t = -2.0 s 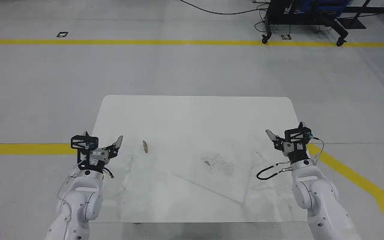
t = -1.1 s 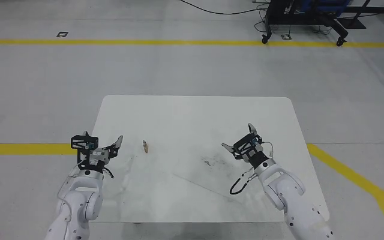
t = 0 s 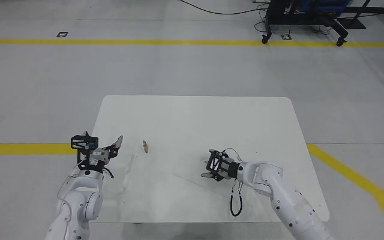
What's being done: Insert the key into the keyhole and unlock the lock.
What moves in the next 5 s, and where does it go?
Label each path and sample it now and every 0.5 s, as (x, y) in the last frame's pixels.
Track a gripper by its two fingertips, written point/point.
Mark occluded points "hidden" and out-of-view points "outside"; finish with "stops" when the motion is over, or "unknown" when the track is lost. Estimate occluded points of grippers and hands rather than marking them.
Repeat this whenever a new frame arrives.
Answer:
small silver key: (208, 163) hidden (207, 155) (216, 152) (208, 155) (200, 154) (195, 150) (189, 147) (185, 144) (183, 143) (179, 139)
robot's left gripper: (87, 133)/(125, 138) (87, 133)/(125, 137) (87, 133)/(125, 137) (87, 133)/(125, 137) (108, 127)/(137, 131) (125, 125)/(145, 132) (166, 132)/(137, 120) (176, 139)/(168, 144) (183, 144)/(183, 146) (183, 144)/(183, 144) (181, 140)/(181, 140)
robot's right gripper: (202, 177)/(213, 149) (203, 161)/(204, 161) (206, 154)/(206, 154) (217, 147)/(217, 146) (209, 149)/(209, 149) (203, 147)/(203, 147) (194, 143)/(194, 142) (189, 138)/(189, 138) (188, 136)/(188, 136) (186, 138)/(186, 138) (185, 144)/(184, 136)

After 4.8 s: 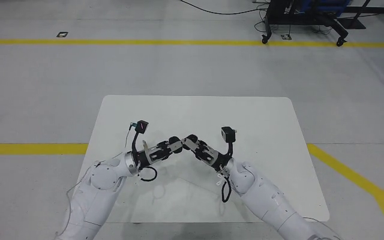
small silver key: (182, 143) (173, 134) (181, 155) (186, 164) (188, 165) (194, 161) (205, 155) (216, 148) stops
robot's left gripper: (182, 142)/(182, 142) (173, 134)/(173, 134) (183, 155)/(183, 155) (188, 165)/(188, 165) (189, 165)/(189, 165) (188, 163)/(189, 164) (176, 148)/(181, 161) (173, 143)/(182, 161) (117, 152)/(150, 164) (127, 143)/(158, 152) (139, 143)/(152, 147)
robot's right gripper: (184, 139)/(184, 139) (191, 149)/(188, 134) (191, 155)/(194, 142) (193, 165)/(194, 158) (189, 164)/(190, 162) (189, 165)/(189, 165) (211, 151)/(211, 151) (222, 149)/(222, 148) stops

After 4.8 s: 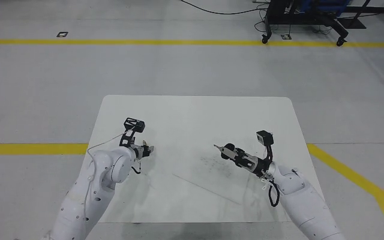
small silver key: (218, 147) (218, 147) (218, 147) (216, 147) (214, 146) (208, 143) (186, 133) (169, 143) (174, 142) (187, 143) (184, 153)
brass padlock: (145, 146) (145, 146) (144, 146) (153, 145) (162, 143) (170, 143) (170, 148) (166, 152) (167, 149) (176, 143) (175, 140)
robot's left gripper: (133, 142)/(156, 149) (141, 142)/(151, 144) (145, 143)/(146, 143) (144, 144)/(144, 144) (161, 135)/(161, 135) (170, 138)/(170, 138) (174, 145)/(174, 145) (171, 144)/(171, 144) (173, 142)/(173, 142) (180, 136)/(180, 136) (180, 136)/(180, 136)
robot's right gripper: (222, 149)/(222, 148) (222, 149)/(222, 148) (222, 149)/(222, 148) (222, 149)/(222, 148) (222, 149)/(222, 148) (213, 144)/(213, 144) (189, 132)/(189, 132) (170, 143)/(170, 143) (174, 143)/(174, 143) (191, 145)/(191, 145) (189, 153)/(189, 153)

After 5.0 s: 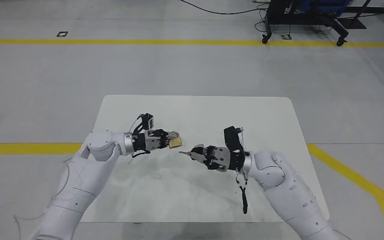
small silver key: (184, 153) (189, 155) (193, 158) (197, 159) (196, 158) (195, 157) (194, 156) (195, 155) (193, 154) stops
brass padlock: (175, 140) (179, 143) (184, 146) (188, 148) stops
robot's left gripper: (180, 136)/(180, 136) (187, 139)/(187, 138) (188, 149)/(188, 149) (191, 147)/(191, 147) (194, 145)/(194, 145) stops
robot's right gripper: (189, 153)/(189, 153) (195, 161)/(195, 161) (198, 160)/(198, 159) (200, 161)/(200, 160) (195, 159)/(195, 159) (195, 160)/(195, 160) (196, 157)/(196, 157) (197, 155)/(197, 155) (193, 155)/(193, 155) (192, 155)/(192, 154) (192, 152)/(192, 152)

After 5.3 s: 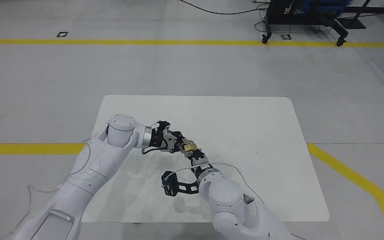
small silver key: (191, 151) (191, 150) (192, 150) (194, 152) (194, 152) (193, 149) (192, 143) stops
brass padlock: (190, 146) (189, 145) (189, 146) (191, 147) (191, 147) (190, 145) (188, 138) stops
robot's left gripper: (194, 145)/(194, 145) (193, 144)/(193, 143) (193, 144)/(193, 144) (195, 145)/(195, 144) (195, 146)/(196, 146) (195, 144)/(195, 144) (192, 135)/(193, 135) stops
robot's right gripper: (191, 153)/(191, 150) (184, 168)/(183, 147) (200, 155)/(200, 155) (191, 166)/(191, 165) (190, 157)/(190, 157) (191, 153)/(191, 153) (192, 176)/(199, 139) (188, 157)/(206, 130) (193, 144)/(198, 136) (195, 149)/(204, 133) (190, 151)/(197, 137)

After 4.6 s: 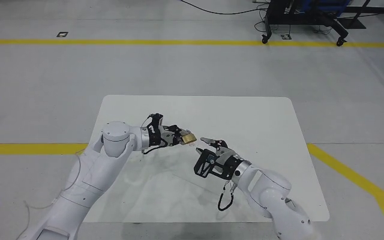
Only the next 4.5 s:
small silver key: (191, 143) (191, 143) (193, 143) (194, 142) (197, 140) (201, 142) (204, 159) (204, 167) stops
brass padlock: (188, 137) (188, 138) (189, 138) (188, 137) (189, 137) (191, 139) (196, 156) (197, 163) stops
robot's left gripper: (191, 134)/(191, 134) (192, 135)/(192, 134) (192, 135)/(192, 135) (192, 134)/(192, 134) (191, 131)/(191, 131) (191, 133)/(191, 133) (199, 162)/(200, 161) (194, 162)/(202, 157) (190, 145)/(208, 131) (175, 140)/(197, 135)
robot's right gripper: (196, 150)/(205, 134) (191, 149)/(197, 137) (193, 144)/(193, 143) (193, 142)/(193, 142) (197, 141)/(197, 140) (203, 149)/(218, 129) (238, 142)/(260, 121) stops

